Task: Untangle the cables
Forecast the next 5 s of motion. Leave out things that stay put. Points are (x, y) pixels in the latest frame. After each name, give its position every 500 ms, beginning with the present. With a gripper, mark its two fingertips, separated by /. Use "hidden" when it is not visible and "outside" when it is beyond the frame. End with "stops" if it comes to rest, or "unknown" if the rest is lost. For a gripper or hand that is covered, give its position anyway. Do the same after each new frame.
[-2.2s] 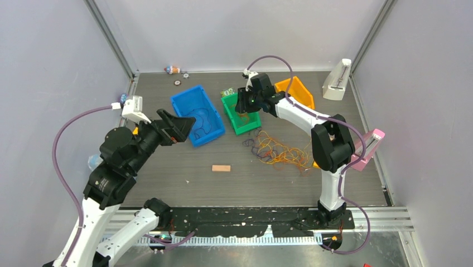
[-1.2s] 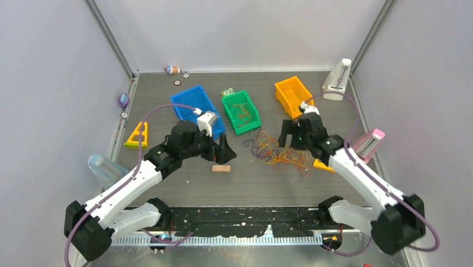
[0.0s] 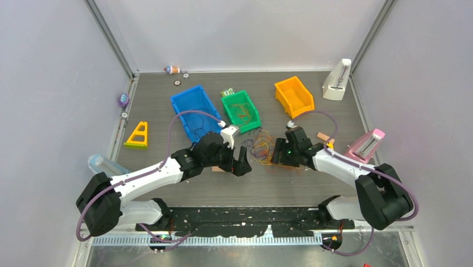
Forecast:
yellow cable: (269, 152) (270, 158) (272, 161) (272, 162) (273, 163) (272, 160) (272, 151) (268, 139) (267, 132) (282, 123) (313, 100)
yellow cable: (267, 151) (269, 160) (270, 163) (271, 164) (270, 164) (269, 161) (265, 157) (259, 154) (255, 155) (256, 162) (249, 166)
yellow cable: (270, 156) (272, 165) (273, 167) (273, 167) (272, 167) (271, 165) (266, 158) (258, 156) (254, 157) (254, 166) (246, 174)
orange cable: (273, 157) (270, 164) (269, 167) (269, 167) (269, 167) (268, 165) (266, 159) (262, 154) (254, 155) (255, 160) (251, 164)
dark purple cable: (255, 145) (255, 143) (256, 143) (256, 143) (256, 143) (256, 143) (256, 143) (254, 144) (247, 152) (251, 147) (251, 145)
dark purple cable: (259, 150) (258, 149) (258, 149) (258, 149) (258, 149) (258, 149) (258, 149) (256, 150) (247, 156) (251, 152) (249, 150)
robot's left gripper: (234, 160)/(251, 168) (236, 161)/(253, 169) (248, 154)/(265, 164) (252, 152)/(269, 162) (246, 151)/(263, 160) (234, 147)/(252, 155) (233, 142)/(252, 152) (243, 130)/(260, 145) (266, 125)/(281, 140) (262, 151)/(270, 159) (242, 166)/(250, 172)
robot's right gripper: (271, 161)/(283, 163) (264, 162)/(279, 161) (279, 161)/(297, 162) (290, 156)/(305, 160) (283, 156)/(296, 160) (289, 156)/(289, 156) (287, 128)/(288, 128) (280, 112)/(281, 112) (278, 106)/(278, 106) (318, 76)/(319, 76) (364, 46)/(365, 46)

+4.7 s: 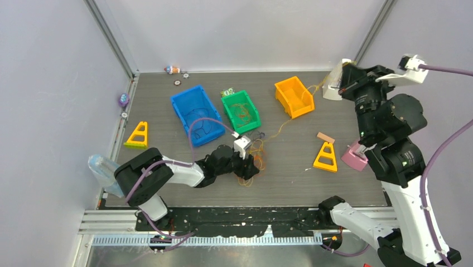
yellow cable: (293, 118) (333, 84) (316, 68) (306, 63) (309, 64) (303, 77) (298, 97) stops
yellow cable: (253, 163) (245, 169) (245, 173) stops
yellow cable: (251, 170) (241, 178) (243, 183) stops
orange cable: (256, 162) (247, 166) (245, 173) stops
dark purple cable: (253, 149) (245, 151) (245, 153) stops
robot's left gripper: (251, 162)/(259, 169) (236, 167)/(244, 172) (224, 154)/(238, 162) (205, 144)/(225, 150) (198, 144)/(219, 149) (197, 144)/(219, 148) (197, 144)/(219, 148) (197, 144)/(219, 148) (197, 143)/(219, 148) (202, 144)/(223, 150) (210, 147)/(229, 154)
robot's right gripper: (345, 62)/(346, 63) (356, 47)/(357, 47) (328, 49)/(329, 49) (325, 30)/(326, 31) (327, 23)/(328, 23) (315, 43)/(316, 43) (308, 64)/(309, 65) (298, 98)/(300, 98) (297, 83)/(310, 86) (291, 94)/(308, 98) (267, 134)/(286, 134)

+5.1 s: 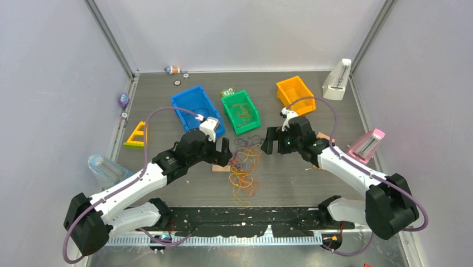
dark purple cable: (246, 150) (246, 150) (246, 150) (250, 148) (254, 155) (256, 156) (254, 157) (253, 157) (252, 156) (249, 153) (247, 151)
robot's left gripper: (212, 147)/(231, 154) (221, 152)/(239, 159) (225, 157)/(239, 162) (231, 160)/(241, 163) (241, 161)/(241, 162) (239, 169)/(247, 173) (212, 146)/(231, 151) (204, 147)/(225, 151) (205, 147)/(225, 152) (211, 143)/(230, 150) (225, 128)/(241, 139)
robot's right gripper: (262, 148)/(279, 146) (252, 154)/(265, 151) (254, 160)/(258, 159) (263, 165)/(263, 165) (262, 165)/(278, 160) (263, 144)/(279, 144) (258, 140)/(273, 139) (257, 145)/(272, 143) (266, 150)/(273, 149) (262, 136)/(262, 136) (256, 126)/(257, 126)

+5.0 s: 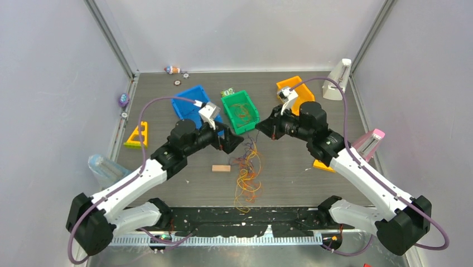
yellow cable: (248, 176) (248, 176) (252, 177) (251, 178) (251, 178) (251, 178) (251, 178) (250, 178) (250, 177) (250, 157) (256, 113)
yellow cable: (248, 188) (248, 188) (248, 187) (247, 187) (247, 187) (247, 187) (247, 187) (247, 187) (246, 185) (245, 178) (245, 169)
robot's left gripper: (227, 127)/(243, 137) (253, 126)/(258, 131) (257, 129)/(258, 129) (252, 121)/(253, 121) (236, 134)/(247, 140) (244, 136)/(256, 143) (253, 134)/(265, 141) (253, 137)/(264, 145) (248, 131)/(259, 138) (244, 119)/(253, 133) (252, 134)/(260, 144)
robot's right gripper: (256, 126)/(256, 126) (252, 124)/(253, 123) (248, 127)/(261, 120) (260, 148)/(277, 144) (268, 160)/(286, 159) (271, 163)/(284, 163) (267, 168)/(279, 170) (263, 165)/(273, 162) (264, 170)/(264, 170) (254, 112)/(254, 112) (248, 86)/(248, 85)

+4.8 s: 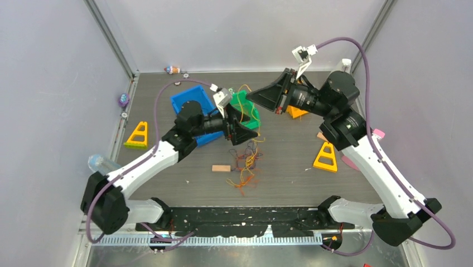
yellow cable: (249, 131) (272, 75) (299, 37) (324, 60) (323, 55) (312, 65) (308, 77) (303, 87) (298, 94) (297, 98) (297, 98)
yellow cable: (243, 170) (247, 170) (246, 180) stops
robot's left gripper: (250, 120)/(258, 133) (254, 156)/(260, 161) (243, 173)/(245, 174) (241, 165)/(241, 165) (237, 161)/(238, 161) (238, 158)/(238, 158) stops
robot's right gripper: (247, 95)/(247, 95) (294, 27)/(295, 27) outside outside (327, 22)/(327, 22) (320, 33)/(320, 33) (315, 31)/(316, 31) (308, 48)/(309, 49) (297, 78)/(297, 78) (294, 97)/(295, 98) (291, 100)/(299, 100)

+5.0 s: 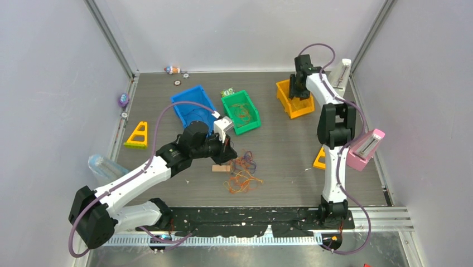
yellow cable: (245, 181) (245, 181) (245, 181) (245, 182) (246, 178) (259, 170) (284, 164) (282, 164) (273, 164) stops
orange cable: (242, 175) (242, 175) (242, 175) (240, 175) (244, 171) (260, 162) (285, 157) (283, 159) (275, 160) stops
dark purple cable: (244, 162) (244, 162) (243, 159) (237, 157) (230, 139) (205, 126) (171, 116) (178, 106) (185, 109) (179, 114) (167, 106)
dark purple cable: (245, 164) (245, 164) (245, 163) (240, 164) (236, 163) (245, 164) (275, 153) (283, 147) (279, 146) stops
robot's left gripper: (236, 155)/(237, 155) (237, 154)/(237, 154) (238, 148)/(239, 148) (239, 142)/(240, 142) (214, 113)/(215, 113) (180, 97)/(181, 97) (152, 93)/(152, 93) (171, 83)/(171, 83) (181, 63)/(182, 63) (190, 89)/(190, 89) (158, 60)/(159, 60)
robot's right gripper: (291, 98)/(300, 99) (286, 81)/(307, 81) (259, 144)/(274, 140) (240, 169)/(252, 161) (256, 163)/(257, 163) (280, 157)/(280, 157) (312, 150)/(313, 150) (291, 149)/(292, 149) (283, 148)/(283, 148) (280, 150)/(281, 150) (280, 151)/(280, 151)

